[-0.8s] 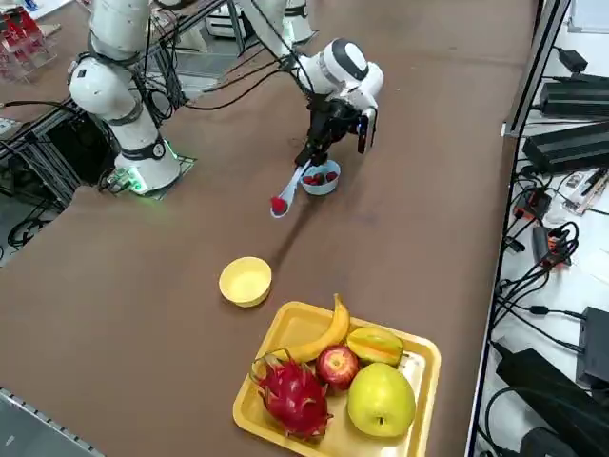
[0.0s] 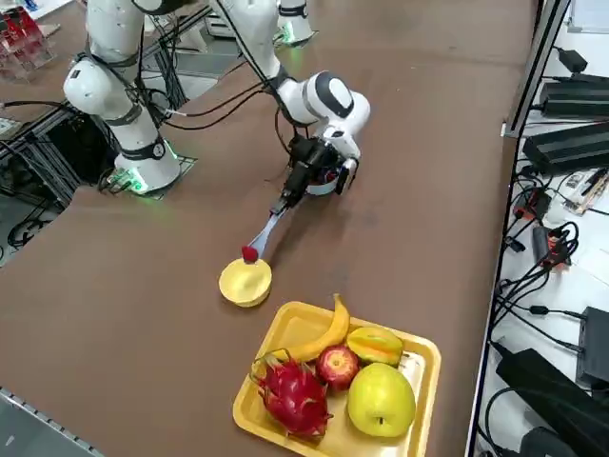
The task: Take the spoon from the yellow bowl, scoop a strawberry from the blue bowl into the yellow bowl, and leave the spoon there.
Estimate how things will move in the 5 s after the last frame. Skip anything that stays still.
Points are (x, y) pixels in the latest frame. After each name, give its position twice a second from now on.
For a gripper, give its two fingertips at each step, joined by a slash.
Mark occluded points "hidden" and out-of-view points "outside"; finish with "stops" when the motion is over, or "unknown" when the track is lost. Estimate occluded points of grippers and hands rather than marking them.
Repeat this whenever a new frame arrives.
light blue spoon: (263, 238) (263, 243) (259, 249) (255, 255) (255, 255) (255, 257) (254, 265) (253, 270) (254, 273) stops
red strawberry: (249, 254) (250, 260) (253, 273) (256, 288) (253, 279) (250, 271) hidden hidden hidden (250, 271) (250, 271)
gripper: (274, 214)/(274, 216) (276, 222)/(275, 223) (275, 231)/(273, 232) (274, 235)/(272, 235) (274, 236)/(272, 235) (271, 236)/(270, 237) (266, 244)/(266, 245) (266, 249)/(266, 250) (270, 240)/(275, 251) (282, 226)/(290, 235) (291, 196)/(304, 198)

